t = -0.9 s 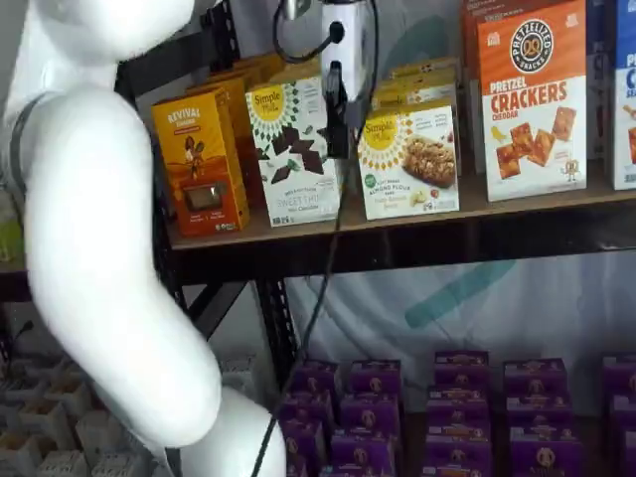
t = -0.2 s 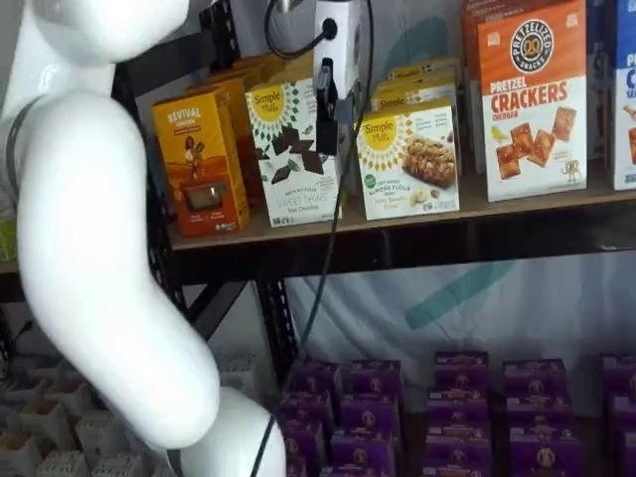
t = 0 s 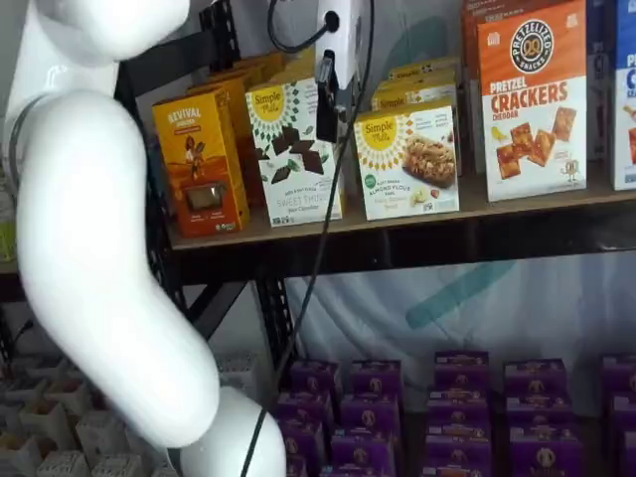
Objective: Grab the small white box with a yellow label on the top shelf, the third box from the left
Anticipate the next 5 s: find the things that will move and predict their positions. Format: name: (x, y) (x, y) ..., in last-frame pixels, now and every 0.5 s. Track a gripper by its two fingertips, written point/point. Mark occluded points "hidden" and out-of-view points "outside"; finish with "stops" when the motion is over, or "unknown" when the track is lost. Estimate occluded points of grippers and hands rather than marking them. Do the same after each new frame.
white and yellow almond flour bars box: (407, 160) (407, 160) (407, 160) (407, 160) (407, 160) (407, 160) (407, 160) (402, 160) (393, 161) (383, 170) (375, 180)
gripper: (327, 136)/(342, 104) (354, 129)/(366, 96) (376, 144)/(385, 115) (382, 148)/(390, 122) (386, 144)/(392, 122) (387, 145)/(392, 127) (385, 147)/(389, 132) (382, 148)/(385, 135) (371, 147)/(375, 135) (361, 151)/(366, 140) (348, 162)/(354, 151)

